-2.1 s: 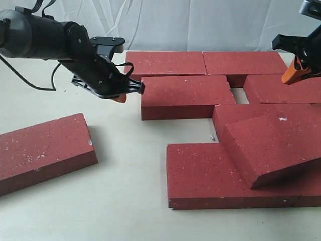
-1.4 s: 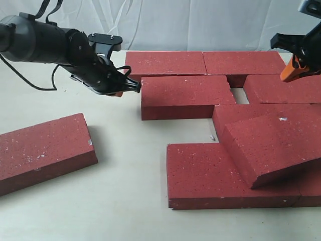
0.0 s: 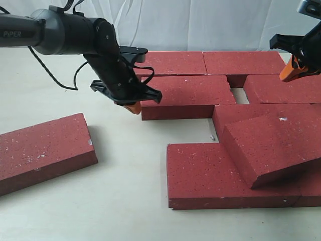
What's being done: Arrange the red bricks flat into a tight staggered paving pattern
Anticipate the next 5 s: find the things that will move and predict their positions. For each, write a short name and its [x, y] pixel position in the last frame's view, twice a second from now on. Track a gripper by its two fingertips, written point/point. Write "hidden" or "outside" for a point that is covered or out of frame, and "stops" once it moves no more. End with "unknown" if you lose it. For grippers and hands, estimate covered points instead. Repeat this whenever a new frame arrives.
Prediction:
red brick: [188, 96] [188, 96] [191, 95] [191, 95] [191, 95] [191, 95] [191, 95] [193, 95] [200, 96] [206, 96] [208, 96]
robot's left gripper: [139, 112]/[139, 112] [146, 111]/[146, 111] [148, 109]/[148, 109] [126, 83]/[126, 83] [114, 73]/[114, 73] [118, 103]/[118, 103] [134, 105]/[135, 105] [147, 105]/[147, 104] [152, 102]/[152, 102] [162, 102]/[162, 102] [149, 105]/[149, 105]

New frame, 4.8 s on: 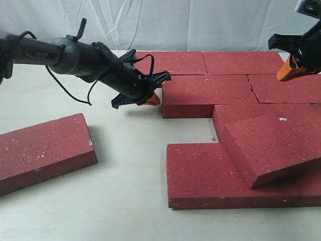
robot's left gripper: [159, 102]/[159, 102] [139, 108]/[139, 108] [129, 85]/[129, 85] [111, 73]/[111, 73] [97, 92]/[97, 92] [82, 81]/[83, 81] [74, 86]/[75, 86] [85, 99]/[85, 99] [93, 102]/[93, 103] [94, 103]/[95, 103] [78, 85]/[78, 85]
robot's right gripper: [281, 78]/[281, 78] [280, 77]/[280, 77] [279, 78]/[279, 78] [279, 79]/[279, 79] [279, 80]/[279, 80] [279, 80]/[279, 80] [279, 80]/[279, 80] [271, 78]/[271, 78] [272, 74]/[272, 74] [263, 70]/[263, 70] [275, 74]/[275, 74]

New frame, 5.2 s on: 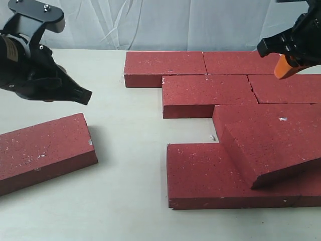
red brick with white chip: [288, 144] [288, 144] [288, 144] [288, 144] [264, 150] [241, 157] [226, 166] [226, 166] [226, 166] [226, 166] [221, 163]
robot's left gripper: [71, 90]/[71, 90] [60, 98]/[60, 99] stops
robot's right gripper: [279, 75]/[279, 75] [303, 86]/[303, 86] outside outside outside [286, 128]/[286, 128] [275, 109]/[275, 109] [319, 100]/[319, 100] outside [292, 184]/[292, 184] [261, 209]/[261, 209]

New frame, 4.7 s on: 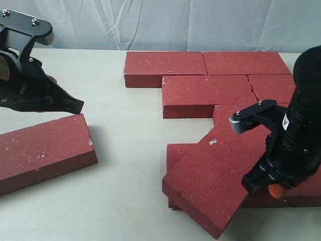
red brick with white chip: [226, 166] [219, 161] [211, 147] [203, 132] [202, 130] [202, 130] [202, 130] [202, 130] [198, 129] [184, 118] [167, 108]
robot's left gripper: [61, 97]/[61, 97] [62, 96]/[62, 96] [62, 95]/[63, 95] [63, 95]/[63, 95] [72, 92]/[72, 92] [90, 114]/[91, 114] [110, 139]/[110, 139] [132, 145]/[133, 145] [139, 134]/[139, 134] [129, 121]/[129, 121] [113, 108]/[113, 108]
robot's right gripper: [278, 197]/[278, 197] [244, 204]/[244, 204] [201, 155]/[201, 155] [195, 141]/[195, 141] [229, 113]/[229, 113] [272, 93]/[272, 93] [274, 98]/[274, 98] [265, 114]/[265, 114] [251, 118]/[251, 118] [239, 112]/[239, 112] [219, 99]/[219, 99]

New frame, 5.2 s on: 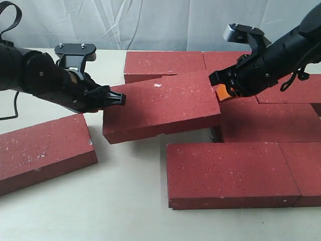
red brick with white chip: [161, 106] [149, 114] [136, 123] [130, 123] [126, 122] [125, 123] [125, 124] [124, 124] stops
red brick: [36, 154] [29, 153] [20, 153] [15, 152] [11, 150] [10, 150] [8, 151] [6, 151] [6, 151] [4, 153] [4, 154]
robot's left gripper: [110, 107]/[110, 107] [103, 126]/[103, 126] [88, 126]/[88, 126] [81, 120]/[81, 120] [77, 118]/[78, 118] [73, 119]/[73, 119] [68, 118]/[69, 118] [61, 116]/[61, 116] [61, 116]/[61, 116] [49, 117]/[49, 117] [53, 109]/[53, 109]
robot's right gripper: [211, 101]/[211, 101] [196, 102]/[196, 102] [182, 117]/[182, 117] [179, 119]/[179, 119] [177, 113]/[177, 113] [188, 118]/[188, 118] [193, 115]/[193, 115] [179, 131]/[179, 131] [178, 130]/[178, 130] [186, 121]/[186, 121] [186, 121]/[186, 121]

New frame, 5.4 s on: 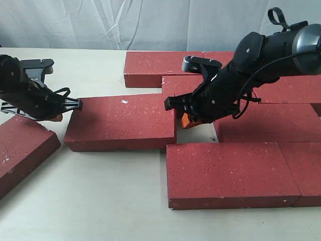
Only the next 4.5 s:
red brick with white chip: [122, 123] [111, 136] [111, 136] [111, 136] [111, 136] [112, 135] [114, 134] stops
robot's left gripper: [61, 118]/[61, 118] [61, 119]/[61, 119] [49, 119]/[49, 119] [39, 97]/[39, 97] [52, 112]/[52, 112] [73, 112]/[74, 112] [70, 111]/[70, 111] [62, 107]/[62, 107] [51, 120]/[52, 120] [31, 151]/[31, 151]
robot's right gripper: [182, 126]/[182, 126] [169, 131]/[169, 131] [175, 119]/[175, 119] [180, 114]/[180, 114] [186, 105]/[186, 105] [201, 102]/[201, 102] [202, 103]/[202, 103] [203, 105]/[203, 105] stops

